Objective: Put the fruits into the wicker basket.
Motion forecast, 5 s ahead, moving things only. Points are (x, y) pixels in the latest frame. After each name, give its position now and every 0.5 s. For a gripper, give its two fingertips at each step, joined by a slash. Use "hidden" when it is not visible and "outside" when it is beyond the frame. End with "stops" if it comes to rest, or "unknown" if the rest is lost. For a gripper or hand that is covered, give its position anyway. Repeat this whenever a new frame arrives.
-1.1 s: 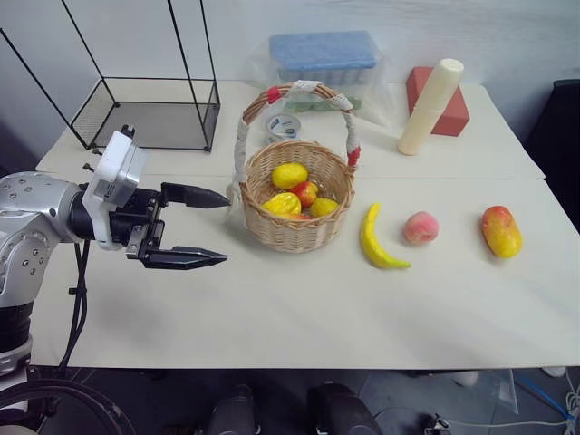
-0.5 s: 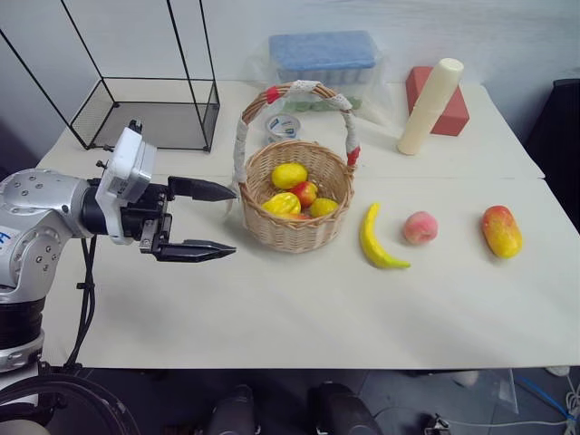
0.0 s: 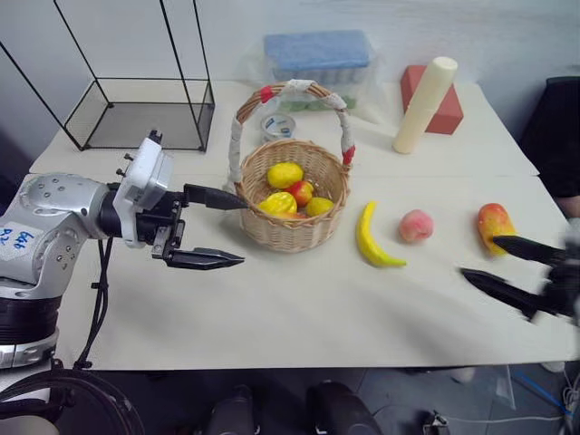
yellow banana: (374, 241) (363, 229) (341, 207) (319, 184) (284, 182) (285, 181) (285, 181) (285, 181) (287, 183) (292, 185) (297, 188)
pink peach: (418, 226) hidden hidden hidden (418, 226) (418, 226) (417, 221) (415, 213) (374, 189) (325, 181) (320, 174)
left gripper: (248, 206)/(245, 260) (258, 190)/(257, 245) (260, 179)/(263, 233) (262, 167)/(268, 222) (259, 161)/(267, 215) (273, 166)/(276, 222) (282, 169)/(283, 226) (280, 167)/(282, 224) (272, 164)/(278, 219) (268, 165)/(275, 218) (282, 168)/(286, 222)
right gripper: (492, 238)/(459, 269) (396, 216)/(367, 239) (364, 204)/(340, 225) (333, 192)/(313, 210) (307, 167)/(288, 190) (402, 211)/(372, 229) (450, 230)/(415, 240) (430, 211)/(400, 219) (390, 185)/(361, 198) (354, 174)/(325, 197) (464, 211)/(427, 223)

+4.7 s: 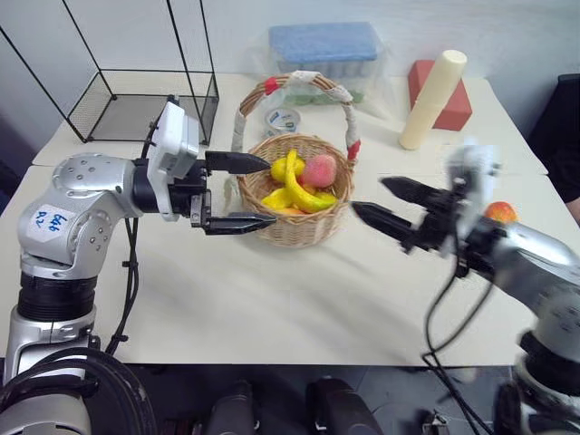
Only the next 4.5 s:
yellow banana: (299, 188) (295, 188) (295, 188) (295, 188) (295, 188) (295, 188) (295, 188) (374, 184) (457, 183) (476, 197)
pink peach: (320, 171) (321, 176) (321, 176) (321, 176) hidden (321, 176) (321, 176) (404, 182) (490, 193) (501, 209)
red and yellow mango: (499, 227) (499, 227) (503, 227) (469, 209) (324, 166) (283, 172) (266, 188) (344, 180) (430, 173) (449, 185)
wicker basket: (293, 178) (293, 178) (293, 178) (293, 178) (293, 178) (293, 178) (288, 175) (372, 173) (461, 173) (474, 185)
left gripper: (271, 166)/(276, 219) (292, 169)/(294, 224) (287, 161)/(294, 219) (276, 160)/(285, 217) (246, 163)/(258, 213) (237, 159)/(251, 208) (240, 152)/(256, 200) (249, 154)/(263, 202) (258, 158)/(269, 205) (266, 160)/(274, 208)
right gripper: (380, 180)/(350, 203) (538, 238)/(494, 241) (517, 228)/(483, 231) (482, 215)/(449, 222) (338, 169)/(311, 184) (339, 164)/(311, 182) (340, 145)/(323, 151) (436, 147)/(422, 151) (541, 164)/(523, 169) (575, 205)/(536, 209)

